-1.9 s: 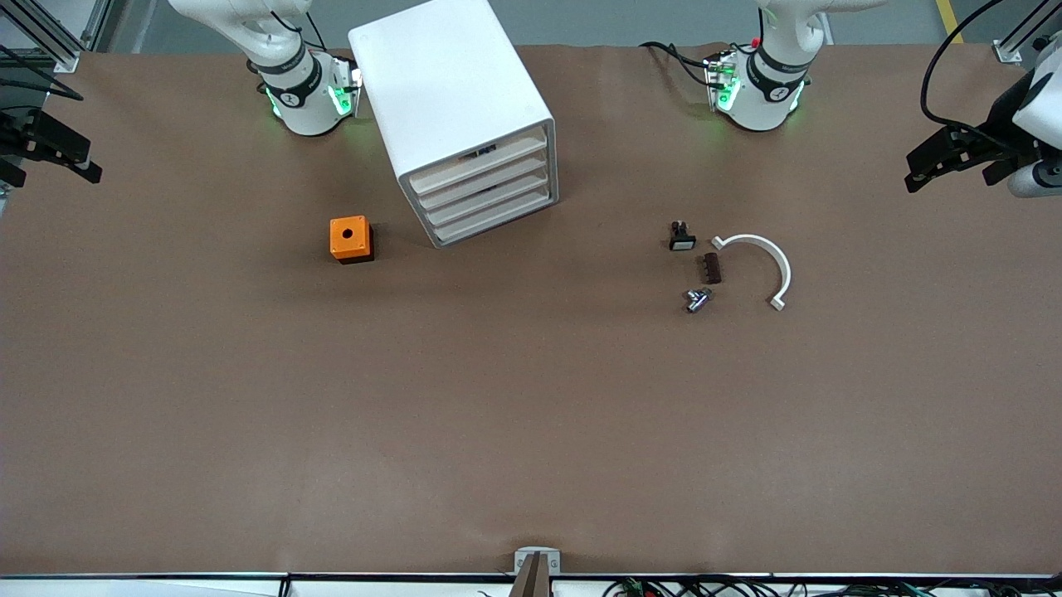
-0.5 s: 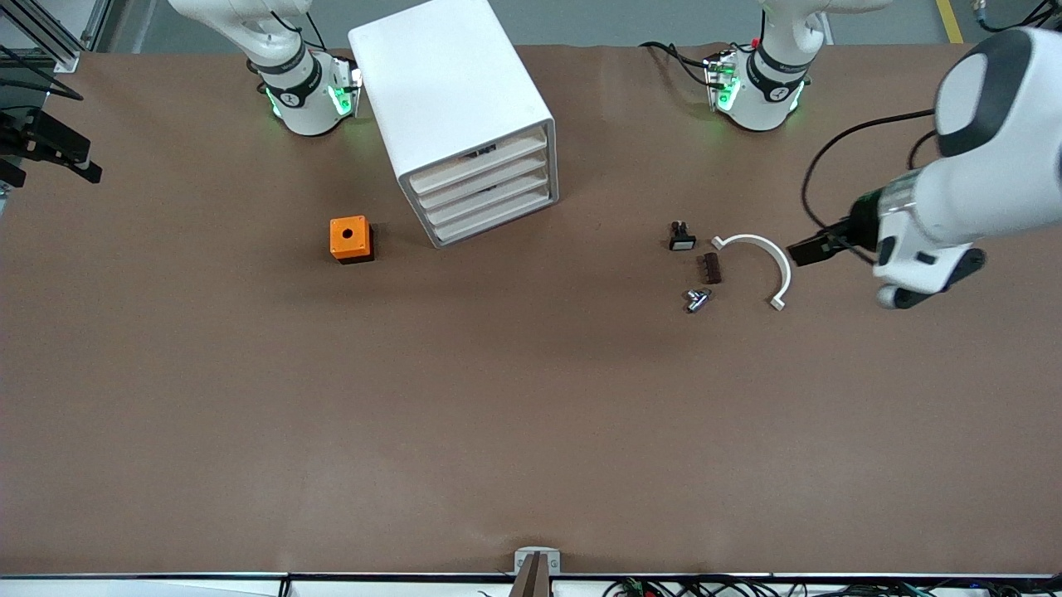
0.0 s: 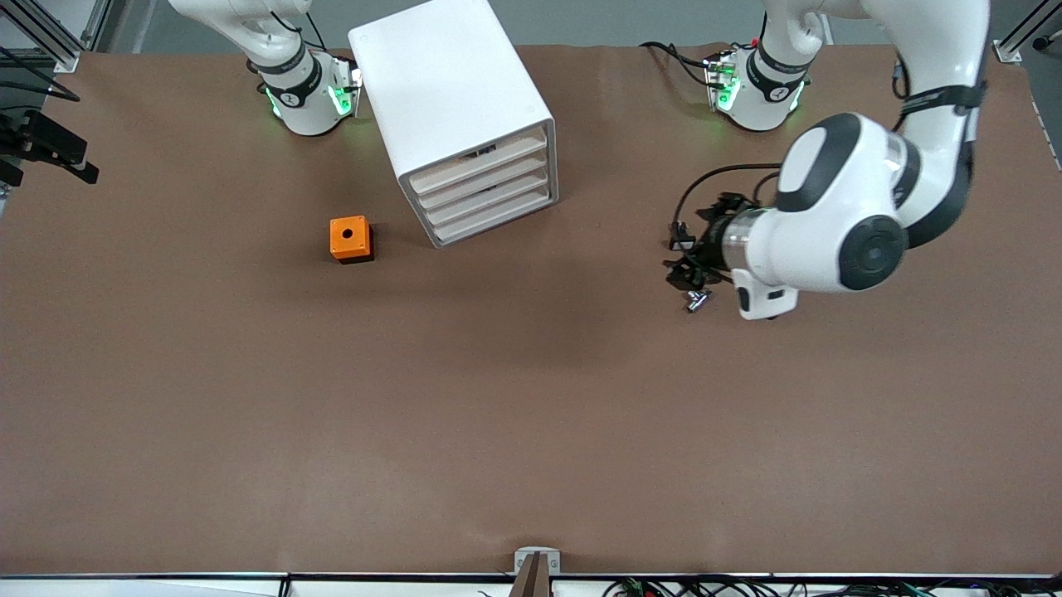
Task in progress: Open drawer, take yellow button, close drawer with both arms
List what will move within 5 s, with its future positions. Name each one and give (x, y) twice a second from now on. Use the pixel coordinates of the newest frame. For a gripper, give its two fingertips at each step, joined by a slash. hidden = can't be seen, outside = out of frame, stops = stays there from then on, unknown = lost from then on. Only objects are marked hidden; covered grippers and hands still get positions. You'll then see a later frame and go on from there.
white drawer: (460, 109) (460, 109) (460, 109) (460, 109) (460, 109) (460, 111) (488, 172) (499, 201) stops
yellow push button: hidden hidden hidden hidden hidden hidden (505, 200) (513, 231) stops
robot's left gripper: (669, 263)/(698, 216) (581, 235)/(594, 182) (533, 210)/(531, 165) (516, 190)/(510, 165) (506, 166)/(500, 146) (502, 156)/(501, 151) (536, 215)/(534, 209) (550, 254)/(547, 239) (607, 305)/(597, 263) (680, 337)/(690, 283) (708, 352)/(736, 306)
robot's right gripper: (24, 180)/(95, 177) (14, 178)/(86, 179) (13, 178)/(86, 178) (39, 205)/(108, 206) (76, 258)/(137, 262) (191, 234)/(241, 263) (319, 206)/(359, 246) (417, 197)/(447, 241) (484, 209)/(506, 252) (507, 202)/(527, 245) (510, 206)/(528, 244)

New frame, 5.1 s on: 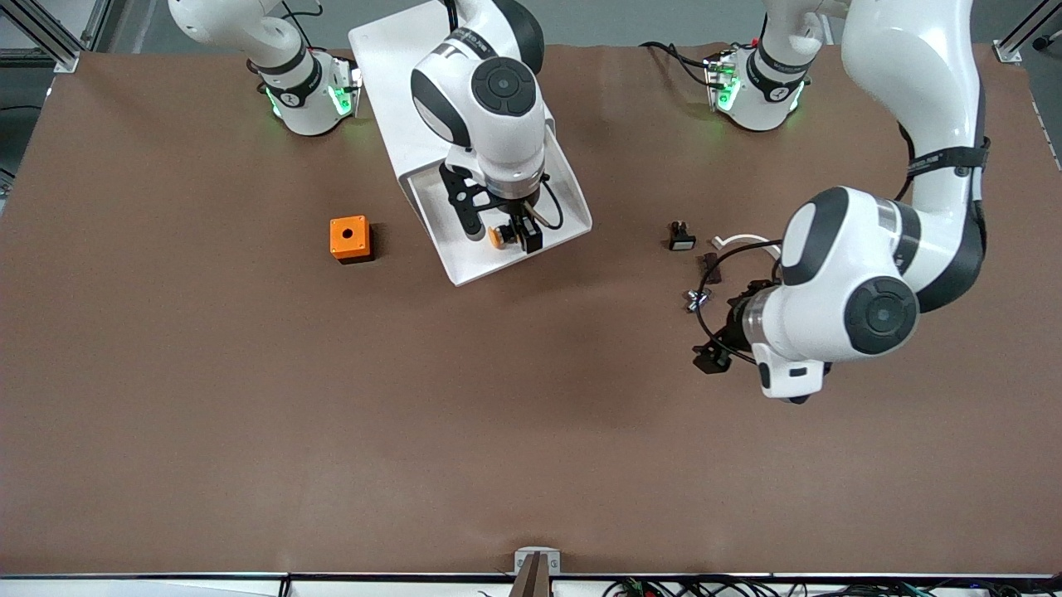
white drawer: (499, 201) (499, 201) (499, 201) (499, 201) (473, 140) (461, 111) stops
yellow push button: (513, 231) (513, 231) (486, 249) (372, 295) (213, 335) (154, 352) (173, 358) (189, 363) stops
robot's left gripper: (699, 349)/(730, 305) (649, 325)/(692, 292) (587, 301)/(633, 275) (540, 280)/(581, 253) (498, 230)/(536, 201) (478, 191)/(512, 160) (483, 195)/(517, 164) (577, 292)/(610, 254) (697, 332)/(735, 293) (823, 298)/(875, 266) (892, 226)/(957, 210)
robot's right gripper: (509, 208)/(527, 245) (512, 221)/(521, 240) (502, 233)/(512, 251) (377, 280)/(393, 296) (207, 328)/(228, 336) (138, 346)/(159, 348) (168, 354)/(187, 355) (156, 355)/(199, 356) (112, 319)/(163, 326) (80, 278)/(140, 285) (53, 265)/(119, 268)

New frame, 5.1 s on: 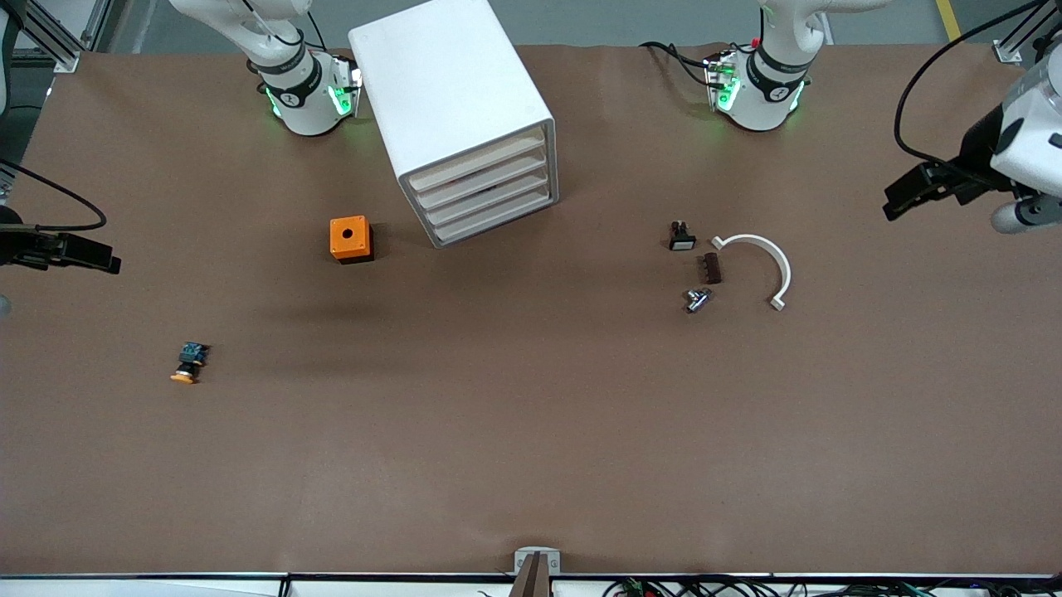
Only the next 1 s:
robot's left gripper: (887, 212)/(952, 197) (871, 184)/(939, 173) (880, 177)/(949, 166)
robot's right gripper: (51, 262)/(117, 265) (40, 237)/(107, 239) (35, 213)/(103, 214)

